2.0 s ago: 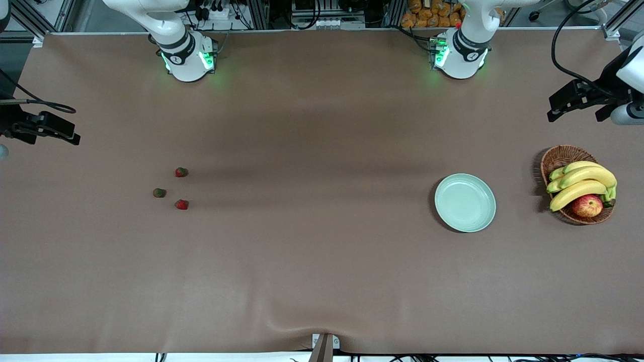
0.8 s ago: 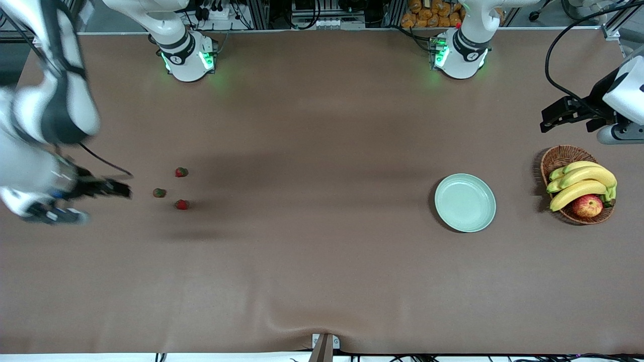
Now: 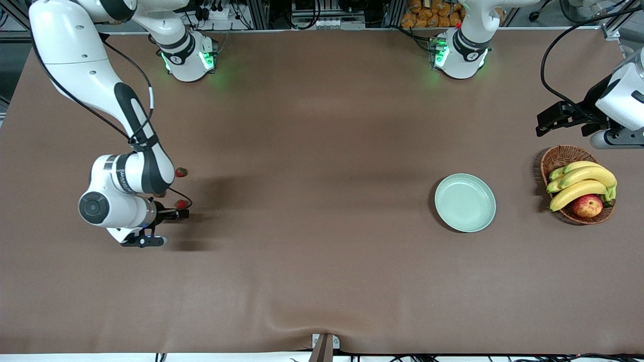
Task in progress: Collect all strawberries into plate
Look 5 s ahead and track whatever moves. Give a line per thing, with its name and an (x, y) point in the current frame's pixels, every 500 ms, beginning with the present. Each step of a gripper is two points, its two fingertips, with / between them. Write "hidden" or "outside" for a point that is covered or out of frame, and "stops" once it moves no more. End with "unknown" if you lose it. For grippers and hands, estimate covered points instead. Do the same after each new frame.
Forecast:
robot's left gripper: (539, 133)/(581, 132) (539, 138)/(581, 137) (538, 138)/(579, 137) (537, 138)/(578, 137) (503, 153)/(540, 153) (437, 170)/(467, 166) (392, 188)/(418, 181) (358, 212)/(383, 204) (351, 224)/(373, 217) (356, 217)/(371, 213) (373, 212)/(382, 209)
robot's right gripper: (160, 215)/(185, 215) (170, 208)/(191, 207) (178, 210)/(187, 210) (263, 209)/(272, 209) (343, 191)/(351, 192) (343, 198)/(358, 199) (266, 226)/(284, 235) (160, 205)/(182, 212) (119, 200)/(145, 206) (137, 194)/(160, 200) (153, 190)/(163, 192)

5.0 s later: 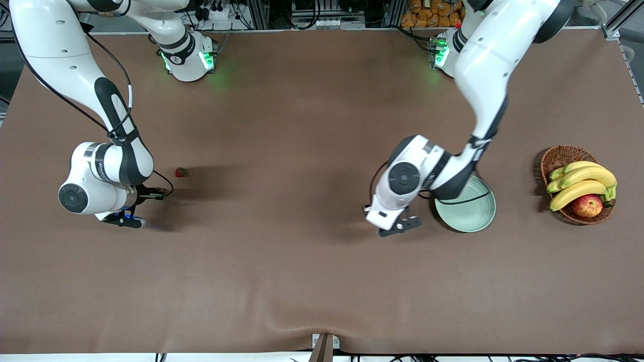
robot's left gripper: (376, 212)/(385, 209) (440, 208)/(451, 207) (466, 210)/(483, 207) (448, 210)/(477, 206) (406, 203)/(433, 196) (359, 212)/(384, 201) (335, 223)/(356, 212) (336, 222)/(349, 215) (359, 231)/(367, 227) (436, 215)/(445, 212) (461, 198)/(469, 195)
robot's right gripper: (153, 190)/(163, 192) (167, 205)/(176, 205) (283, 200)/(291, 202) (340, 207)/(347, 210) (324, 212)/(341, 221) (228, 212)/(247, 223) (163, 193)/(191, 198) (159, 178)/(185, 182) (166, 172)/(188, 175) (168, 172)/(182, 173) (192, 185)/(199, 187)

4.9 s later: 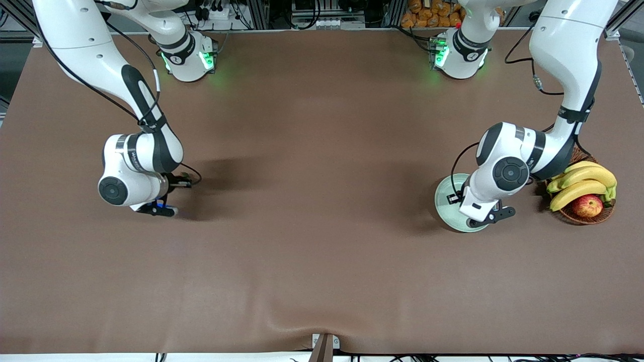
robot's left gripper: (458, 200)/(467, 197) (463, 200)/(480, 195) (417, 203)/(443, 194) (357, 205)/(380, 193) (335, 211)/(358, 199) (327, 218)/(349, 208) (328, 218)/(345, 210) (334, 221)/(342, 218) (376, 228)/(385, 225) (440, 206)/(450, 204) (449, 200)/(463, 197)
robot's right gripper: (181, 178)/(188, 179) (276, 200)/(282, 201) (336, 205)/(342, 207) (320, 215)/(333, 219) (268, 223)/(285, 232) (188, 214)/(212, 219) (103, 201)/(135, 205) (50, 161)/(89, 164) (15, 143)/(55, 147) (17, 141)/(57, 143) (38, 138)/(75, 139)

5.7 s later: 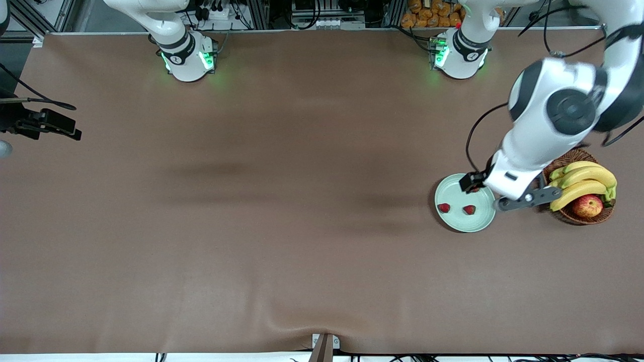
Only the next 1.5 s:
robot's left gripper: (468, 191)/(502, 183) (500, 163)/(539, 153) (531, 134)/(574, 130) (535, 118)/(577, 113)

